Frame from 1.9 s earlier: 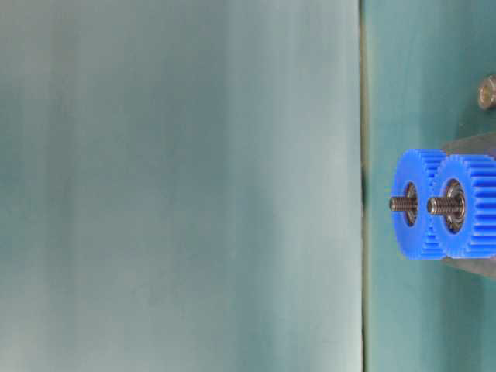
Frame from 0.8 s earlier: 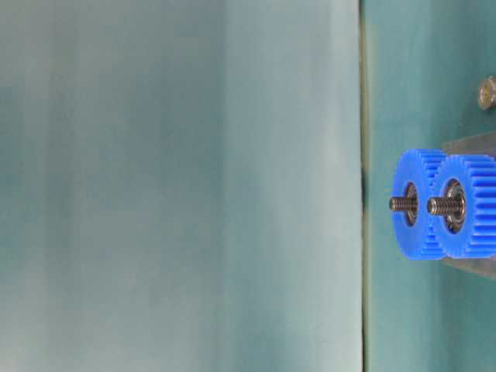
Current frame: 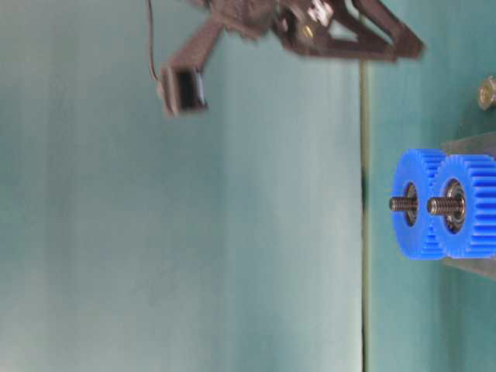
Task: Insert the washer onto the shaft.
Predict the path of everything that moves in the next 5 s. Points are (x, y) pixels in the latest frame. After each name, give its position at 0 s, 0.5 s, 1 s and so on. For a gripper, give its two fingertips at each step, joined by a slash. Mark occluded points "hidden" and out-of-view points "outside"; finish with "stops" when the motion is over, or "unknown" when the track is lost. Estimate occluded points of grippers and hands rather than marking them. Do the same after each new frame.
metal washer: (488, 93) (488, 93) (488, 93) (467, 98) (440, 103) (413, 109) (382, 167) (380, 200) (395, 204) (405, 204) (409, 204)
black robot gripper: (422, 50)/(398, 53) (456, 69)/(439, 70) (489, 89)/(481, 88) (474, 98)/(468, 96) (447, 104)/(440, 102) (420, 110)/(412, 108) (388, 168)/(381, 165) (387, 202)/(380, 199) (403, 206)/(396, 203) (414, 202)/(399, 200) (392, 188)/(375, 186)

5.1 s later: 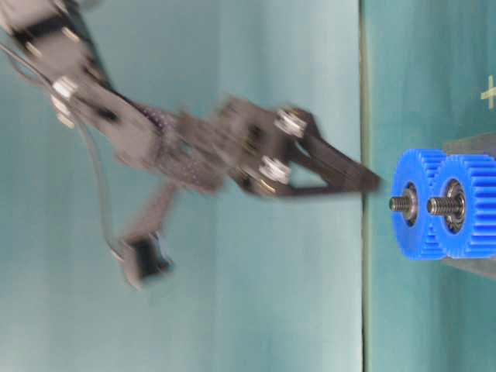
metal washer: hidden hidden hidden hidden hidden hidden hidden (408, 196) (430, 207) (439, 206) (442, 206)
black robot gripper: (380, 183)/(364, 181) (450, 100)/(423, 106) (489, 69)/(476, 76) (494, 67)/(494, 71) (494, 61)/(494, 64) (494, 54)/(494, 56) (446, 132)/(439, 133) (422, 194)/(410, 193) (443, 205)/(430, 204) (452, 204)/(439, 203) (421, 179)/(408, 180)

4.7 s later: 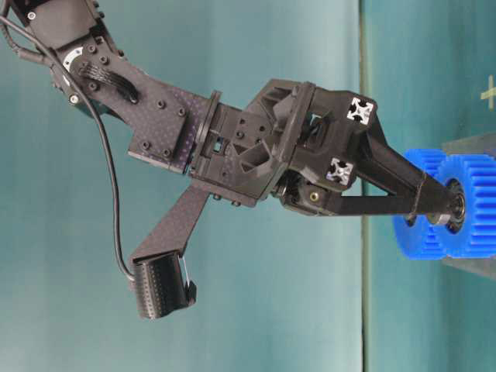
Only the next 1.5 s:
metal washer: (439, 206) (444, 206) (449, 206) (454, 206)
black robot gripper: (452, 204)/(439, 203) (400, 163)/(387, 165) (348, 123)/(335, 127) (297, 82)/(284, 90)

